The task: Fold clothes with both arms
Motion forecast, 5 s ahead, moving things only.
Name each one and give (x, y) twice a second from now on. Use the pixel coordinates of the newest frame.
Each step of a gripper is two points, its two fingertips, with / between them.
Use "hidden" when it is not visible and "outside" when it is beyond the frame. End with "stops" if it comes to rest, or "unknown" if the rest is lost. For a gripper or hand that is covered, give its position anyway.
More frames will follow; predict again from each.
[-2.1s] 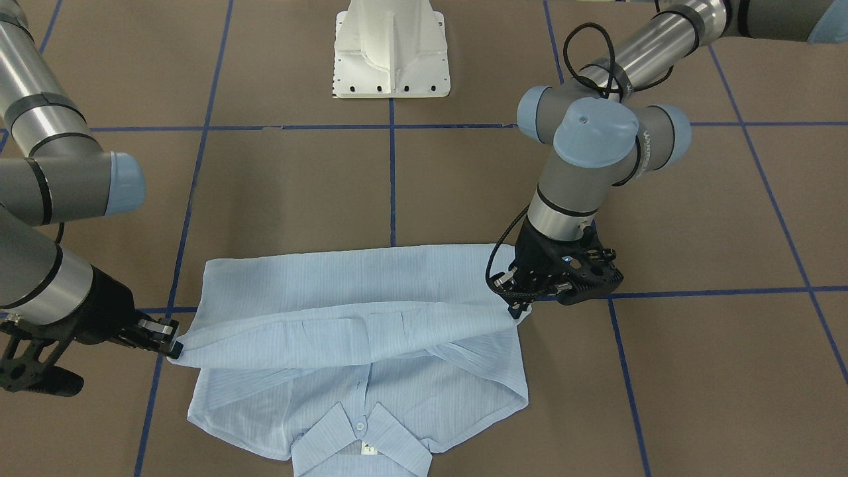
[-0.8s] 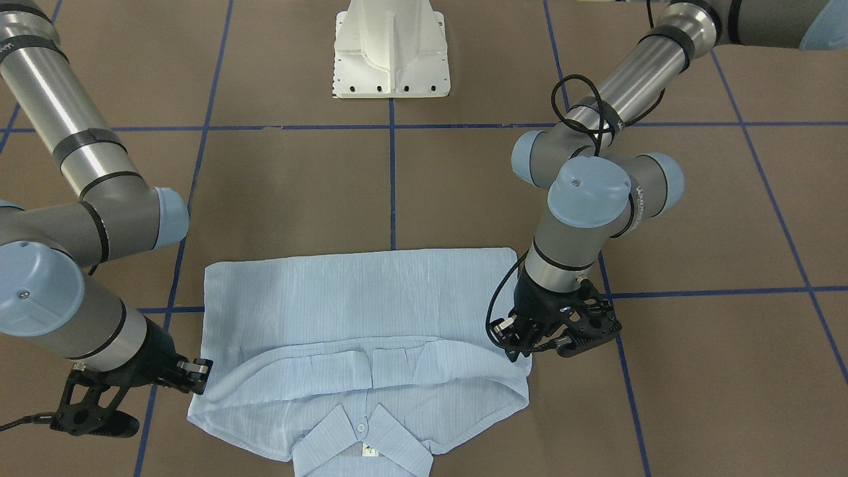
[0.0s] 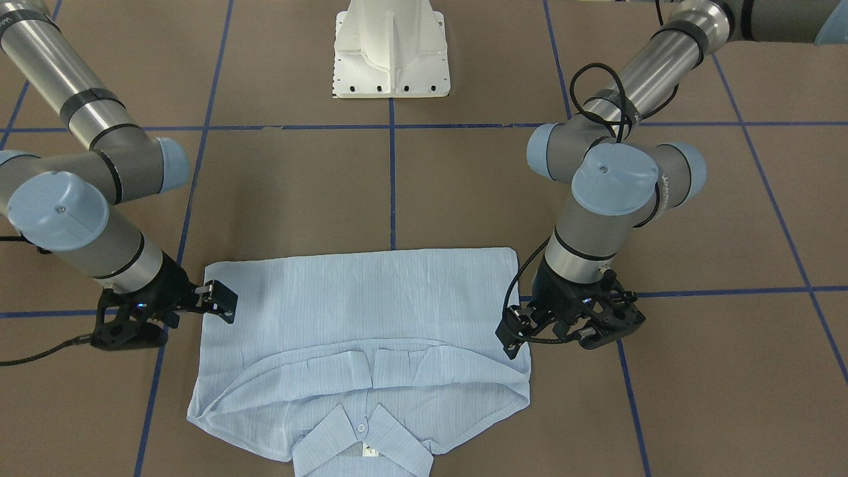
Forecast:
light blue shirt: (360, 354) (360, 354) (351, 344) (323, 316) (295, 287) (276, 242) (269, 205) (268, 195) (268, 185) stops
robot's left gripper: (555, 334)/(510, 350) (555, 331)/(509, 347) (559, 331)/(514, 347) (560, 330)/(515, 347) (562, 317)/(516, 333) (569, 297)/(525, 312) (571, 282)/(528, 296) (529, 259)/(486, 268) (466, 207)/(426, 216) (430, 192)/(393, 203) (426, 195)/(393, 204)
robot's right gripper: (231, 297)/(182, 302) (238, 268)/(193, 274) (228, 272)/(212, 274) (211, 260)/(210, 260) (180, 179)/(180, 179) (201, 87)/(201, 87) (231, 31)/(231, 32) (267, 34)/(245, 50) (255, 60)/(215, 87) (238, 73)/(196, 98) (237, 75)/(195, 100)

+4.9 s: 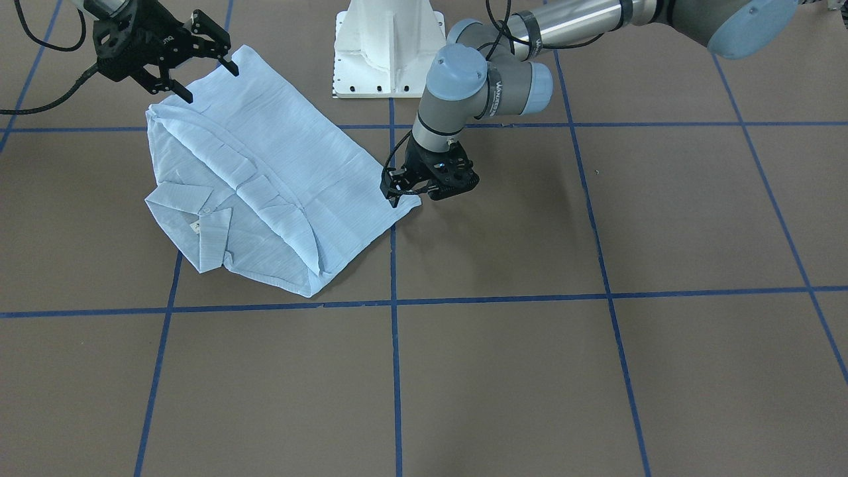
light blue shirt: (268, 179) (268, 179) (268, 179) (268, 179) (271, 182) (307, 209) (342, 237) (357, 261) (370, 285) stops
robot's left gripper: (427, 195)/(393, 205) (425, 196)/(393, 205) (420, 199)/(396, 206) (406, 202)/(405, 202) (409, 207)/(409, 208) (435, 242)/(435, 242) (465, 308)/(465, 308) (478, 381)/(478, 381) (471, 406)/(471, 406) (490, 408)/(465, 413) (530, 379)/(480, 387)
robot's right gripper: (237, 74)/(195, 99) (236, 75)/(194, 100) (235, 76)/(193, 101) (235, 76)/(193, 101) (232, 78)/(190, 103) (224, 84)/(181, 108) (214, 91)/(169, 114) (215, 96)/(170, 119) (215, 99)/(170, 122) (217, 102)/(172, 125) (230, 121)/(184, 142)

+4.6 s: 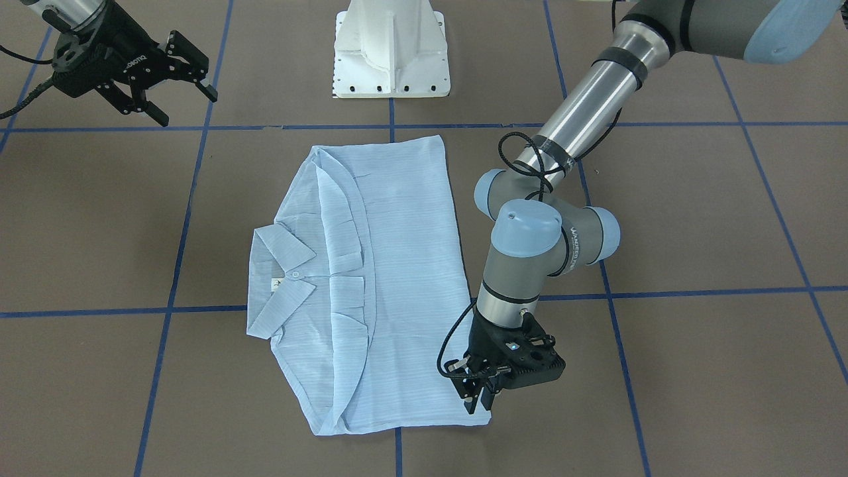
robot's left gripper: (496, 408)/(465, 415) (537, 366)/(487, 373) (579, 280)/(529, 278) (583, 250)/(533, 246) (581, 248)/(531, 244) (578, 248)/(528, 244) (576, 249)/(526, 245) (561, 244)/(512, 241) (556, 242)/(508, 239) (558, 245)/(510, 242) (560, 249)/(513, 247)
robot's right gripper: (218, 104)/(173, 126) (238, 128)/(192, 148) (299, 151)/(253, 167) (351, 163)/(308, 174) (354, 164)/(313, 174) (350, 166)/(309, 176) (335, 176)/(293, 186) (281, 179)/(236, 188) (257, 171)/(211, 179) (320, 200)/(274, 212) (346, 237)/(302, 251)

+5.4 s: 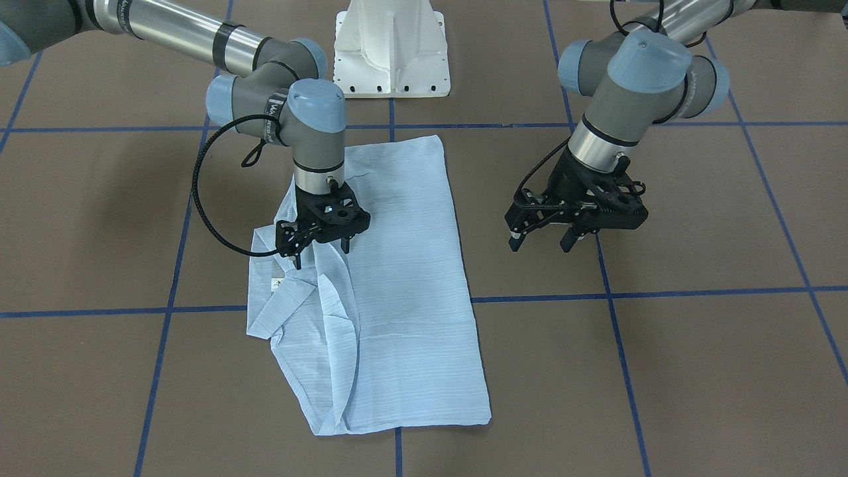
robot's left gripper: (561, 250)/(513, 249) (559, 251)/(512, 249) (553, 250)/(506, 248) (549, 247)/(501, 245) (505, 206)/(462, 206) (454, 159)/(417, 164) (446, 143)/(410, 151) (445, 142)/(411, 151) (443, 145)/(415, 152) (440, 146)/(418, 153) (434, 148)/(423, 152)
robot's right gripper: (343, 252)/(300, 267) (329, 257)/(285, 272) (287, 277)/(240, 293) (249, 285)/(197, 304) (248, 238)/(197, 259) (252, 206)/(201, 222) (259, 196)/(209, 210) stops

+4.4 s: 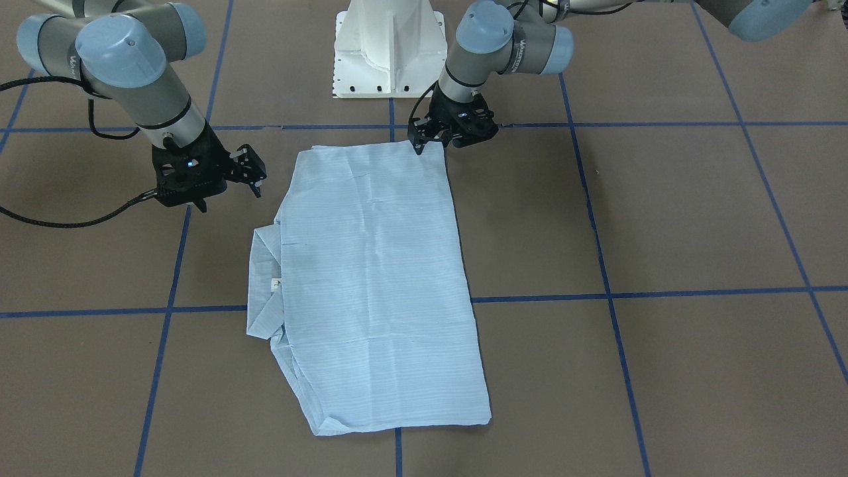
robot's left gripper: (441, 146)/(417, 153) (435, 148)/(422, 152) (425, 145)/(424, 145) stops
robot's right gripper: (258, 195)/(208, 209) (258, 195)/(208, 209) (266, 188)/(217, 201) (308, 166)/(263, 168) (341, 149)/(304, 138) (340, 154)/(305, 139) (337, 162)/(302, 146) (339, 161)/(304, 145) (339, 159)/(306, 144) (331, 157)/(320, 152) (333, 153)/(333, 153)

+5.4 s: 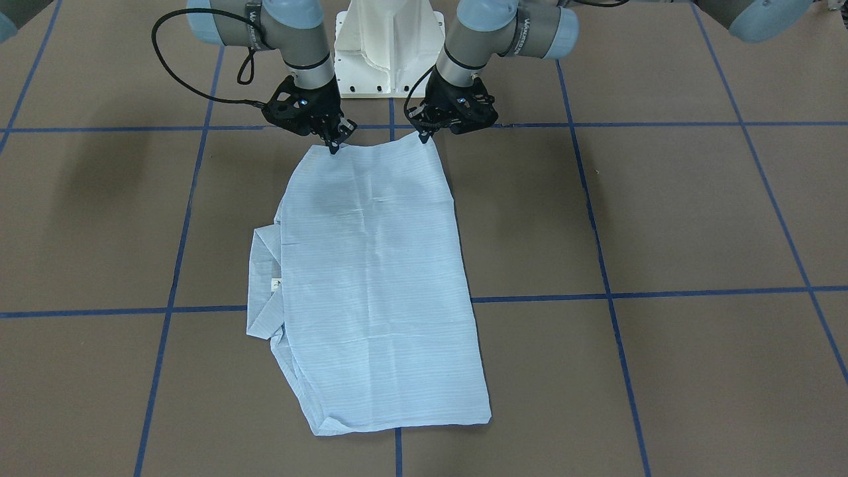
light blue shirt: (372, 288) (376, 239) (379, 194) (380, 202) (380, 209) (381, 220) (382, 230) (383, 241) stops
robot's left gripper: (422, 134)/(422, 134) (423, 88)/(423, 88) (425, 52)/(424, 52) (435, 63)/(434, 64) (438, 126)/(437, 126) (456, 167)/(455, 167) (455, 197)/(454, 198) (457, 217)/(457, 217) (461, 248)/(460, 248) (463, 255)/(463, 255) (477, 259)/(464, 265)
robot's right gripper: (335, 144)/(335, 144) (341, 106)/(341, 106) (337, 54)/(336, 54) (336, 85)/(336, 85) (331, 145)/(331, 145) (330, 195)/(329, 194) (333, 217)/(333, 217) (338, 239)/(337, 239) (343, 267)/(342, 267) (351, 277)/(350, 277) (360, 282)/(337, 278)

